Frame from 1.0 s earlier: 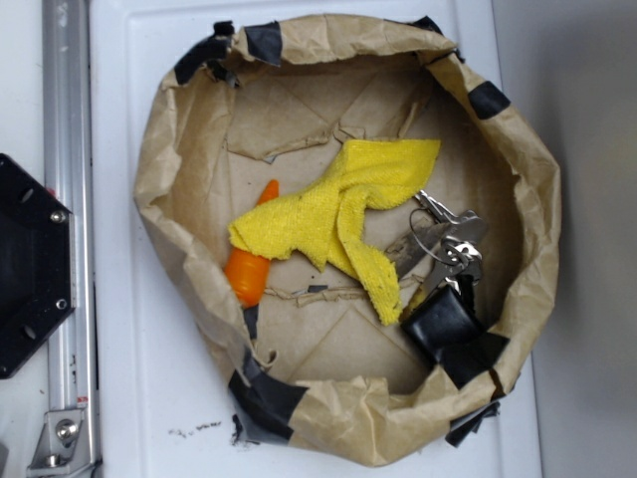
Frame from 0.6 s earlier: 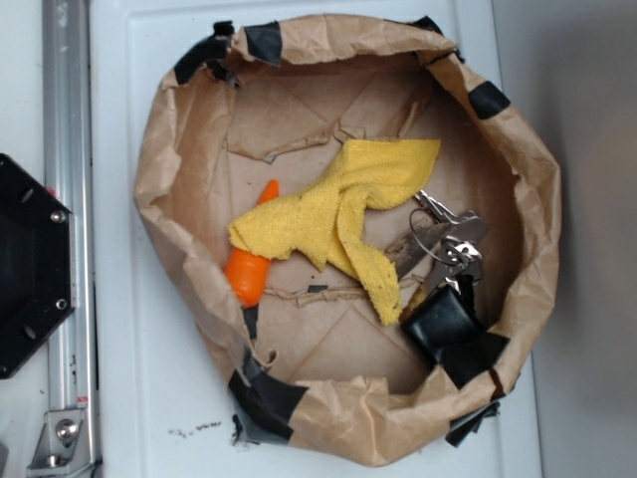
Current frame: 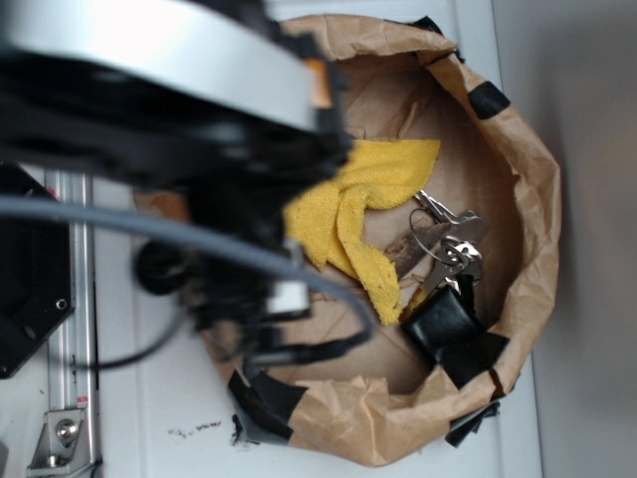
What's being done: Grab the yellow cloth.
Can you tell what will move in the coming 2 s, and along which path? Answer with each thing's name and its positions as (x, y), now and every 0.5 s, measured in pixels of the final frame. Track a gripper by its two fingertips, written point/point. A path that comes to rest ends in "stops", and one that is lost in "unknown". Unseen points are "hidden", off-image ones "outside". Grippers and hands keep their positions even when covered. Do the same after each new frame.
robot gripper: (249, 257)/(249, 164) (345, 234)/(348, 144) (350, 237)/(376, 161) (355, 223)/(372, 172) (360, 209)/(369, 183)

